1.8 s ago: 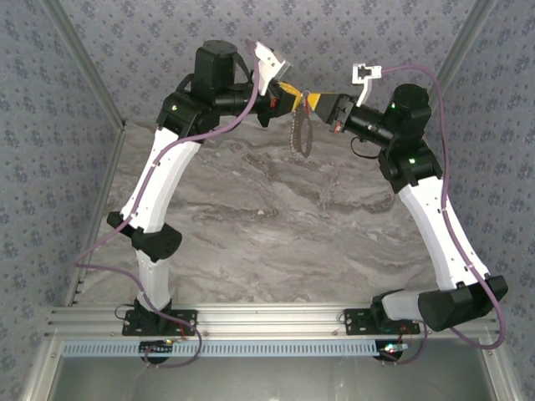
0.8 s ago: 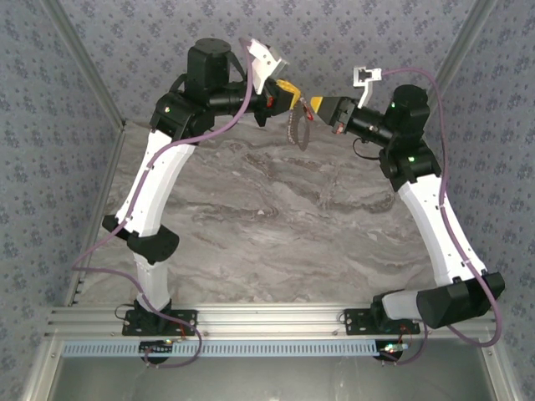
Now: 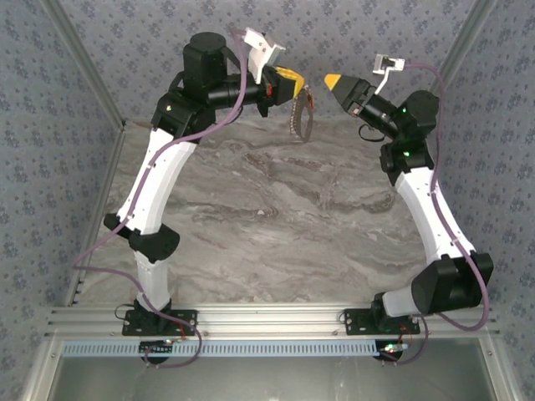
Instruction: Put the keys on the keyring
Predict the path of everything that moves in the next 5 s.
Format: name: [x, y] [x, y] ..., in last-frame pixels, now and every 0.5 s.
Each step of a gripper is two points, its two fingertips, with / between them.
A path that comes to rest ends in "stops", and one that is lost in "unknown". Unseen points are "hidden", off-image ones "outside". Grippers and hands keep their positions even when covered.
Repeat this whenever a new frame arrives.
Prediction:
keyring with metal loop plate: [302, 114] [309, 107] [317, 100] [322, 93] [319, 93] [317, 93] [314, 93] [310, 93] [307, 93] [310, 102] [308, 114]
red-headed key: [311, 103] [313, 94] [316, 85] [318, 79] [319, 81] [320, 83] [320, 83] [318, 79] [316, 75] [318, 89] [316, 107]
robot's left gripper: [301, 81]/[301, 81] [305, 77]/[305, 77] [304, 70]/[304, 70] [309, 63]/[309, 63] [310, 60]/[310, 60] [310, 58]/[310, 58] [309, 58]/[309, 58] [309, 58]/[309, 58] [307, 56]/[307, 56] [298, 57]/[304, 63] [270, 61]/[279, 69]
robot's right gripper: [327, 78]/[327, 80] [305, 93]/[305, 93] [344, 86]/[345, 89] [343, 59]/[343, 62] [324, 54]/[323, 56] [315, 59]/[315, 61] [320, 60]/[319, 61] [317, 61]/[316, 62] [315, 59]/[315, 60] [324, 66]/[324, 66] [318, 92]/[318, 92]

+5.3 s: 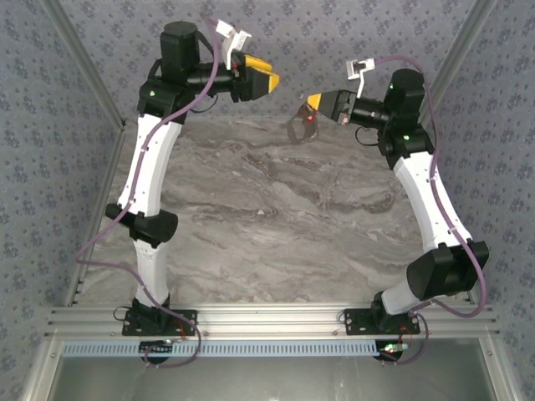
keyring with metal loop plate: [302, 123] [297, 126] [288, 127] [279, 129] [274, 129] [273, 129] [275, 123] [284, 111] [287, 105] [283, 102] [279, 100]
red-headed key: [310, 119] [300, 119] [293, 118] [287, 116] [283, 117] [282, 116] [285, 107] [293, 92] [296, 89] [291, 92] [285, 96]
robot's left gripper: [270, 70]/[277, 78] [263, 85]/[269, 92] [260, 94]/[265, 102] [266, 94]/[269, 101] [269, 90]/[271, 96] [273, 92]/[274, 96] [278, 91]/[278, 91] [285, 76]/[285, 76] [291, 65]/[291, 65] stops
robot's right gripper: [309, 100]/[310, 100] [302, 102]/[302, 102] [291, 104]/[291, 104] [285, 100]/[285, 100] [278, 99]/[278, 99] [278, 97]/[278, 97] [285, 92]/[285, 92] [308, 79]/[308, 80] [300, 79]/[300, 80] [288, 85]/[288, 85] [283, 90]/[283, 90]

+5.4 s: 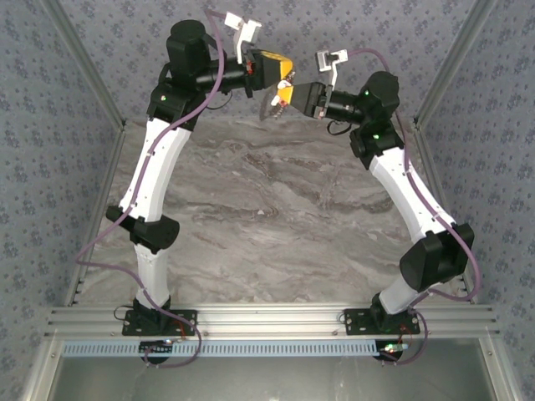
keyring with metal loop plate: [275, 98] [281, 100] [286, 102] [288, 100] [288, 96] [285, 108] [285, 124] [279, 144] [278, 155] [272, 159] [270, 158]
red-headed key: [279, 99] [285, 93] [291, 87] [291, 86] [291, 86] [288, 94] [287, 111] [281, 135] [279, 150] [276, 148] [275, 146]
robot's left gripper: [290, 64]/[290, 64] [290, 62]/[290, 62] [291, 61]/[291, 61] [291, 61]/[291, 61] [290, 59]/[290, 59] [284, 64]/[288, 69] [247, 93]/[254, 98] [245, 110]/[252, 117] [258, 119]/[261, 125] [268, 120]/[270, 125] [269, 123]/[271, 127]
robot's right gripper: [279, 93]/[279, 93] [333, 75]/[333, 79] [304, 64]/[302, 66] [296, 66]/[296, 66] [294, 64]/[294, 64] [293, 75]/[293, 76] [293, 91]/[293, 91] [285, 115]/[285, 115] [282, 134]/[283, 133] [279, 133]/[279, 133] [280, 127]/[280, 127]

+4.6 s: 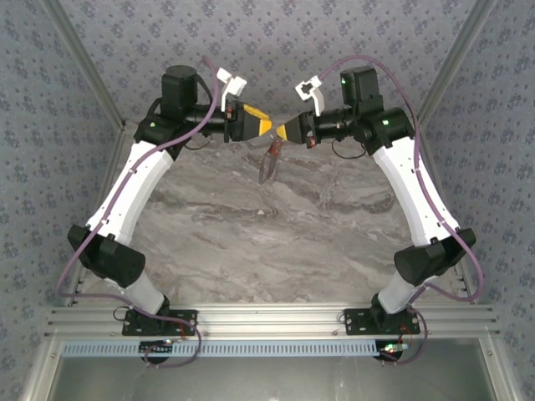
keyring with metal loop plate: [270, 160] [271, 158] [271, 156] [271, 155] [271, 155] [276, 153] [274, 147] [274, 137] [273, 134] stops
red-headed key: [275, 147] [275, 146] [274, 144] [274, 143] [274, 143] [278, 141] [279, 130] [278, 119] stops
robot's left gripper: [268, 120]/[270, 125] [269, 123]/[271, 127] [271, 125]/[273, 129] [274, 126]/[276, 130] [275, 124]/[277, 127] [276, 125]/[276, 125] [277, 112]/[277, 112] [274, 104]/[274, 104] stops
robot's right gripper: [279, 132]/[279, 131] [280, 126]/[280, 126] [279, 124]/[279, 124] [279, 124]/[279, 124] [279, 124]/[279, 124] [279, 123]/[279, 123] [312, 100]/[315, 102] [293, 108]/[296, 109] [282, 112]/[285, 113] [282, 108]/[283, 108] [276, 112]/[276, 112]

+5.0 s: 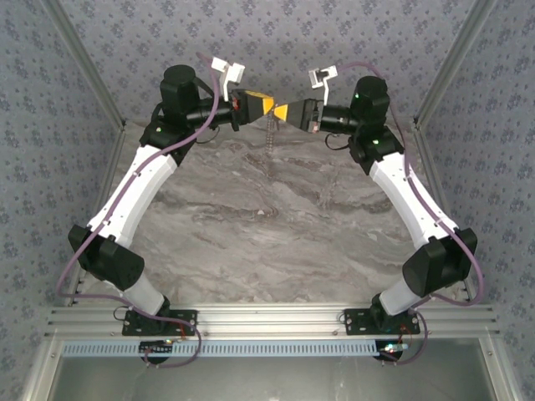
keyring with metal loop plate: [271, 133] [271, 134] [269, 128] [271, 128] [269, 124] [268, 121] [259, 121] [259, 119] [267, 119] stops
red-headed key: [277, 120] [273, 115] [274, 112] [274, 111] [273, 110] [271, 110] [265, 116] [266, 114] [272, 101] stops
robot's left gripper: [272, 102]/[272, 102] [271, 101]/[271, 101] [269, 98]/[269, 98] [269, 96]/[269, 96] [269, 93]/[269, 93] [267, 91]/[267, 91] [267, 92]/[267, 92] [266, 93]/[266, 93] [266, 87]/[266, 87] stops
robot's right gripper: [275, 112]/[276, 112] [274, 115]/[274, 115] [290, 111]/[292, 113] [275, 110]/[277, 112] [273, 109]/[274, 110] [273, 108]/[273, 108] [264, 115]/[264, 115] [267, 116]/[268, 118] [303, 102]/[305, 106] [284, 76]/[285, 78] [270, 82]/[271, 84]

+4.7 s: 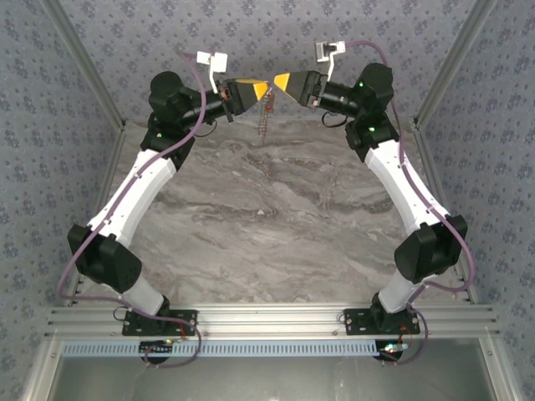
keyring with metal loop plate: [264, 117] [266, 115] [267, 118] [283, 124] [286, 142] [285, 139] [283, 136] [281, 136] [286, 133] [287, 128] [284, 121]
red-headed key: [271, 103] [270, 102] [267, 107] [285, 117] [294, 130] [291, 129] [288, 128] [288, 126] [292, 128] [293, 127] [290, 122]
robot's left gripper: [265, 86]/[265, 86] [264, 85]/[264, 85] [263, 85]/[263, 85] [252, 82]/[257, 87] [260, 92]/[265, 98] [277, 105]/[281, 110] [280, 105]/[283, 110] [285, 104]/[285, 104] [288, 104]/[288, 104] [286, 96]/[286, 96] [284, 89]/[284, 89]
robot's right gripper: [276, 79]/[276, 81] [269, 83]/[269, 85] [267, 85]/[267, 85] [283, 98]/[283, 98] [292, 108]/[293, 108] [288, 111]/[289, 111] [286, 108]/[287, 108] [287, 105]/[287, 105] [294, 101]/[296, 101] [305, 90]/[305, 91] [295, 98]/[295, 100]

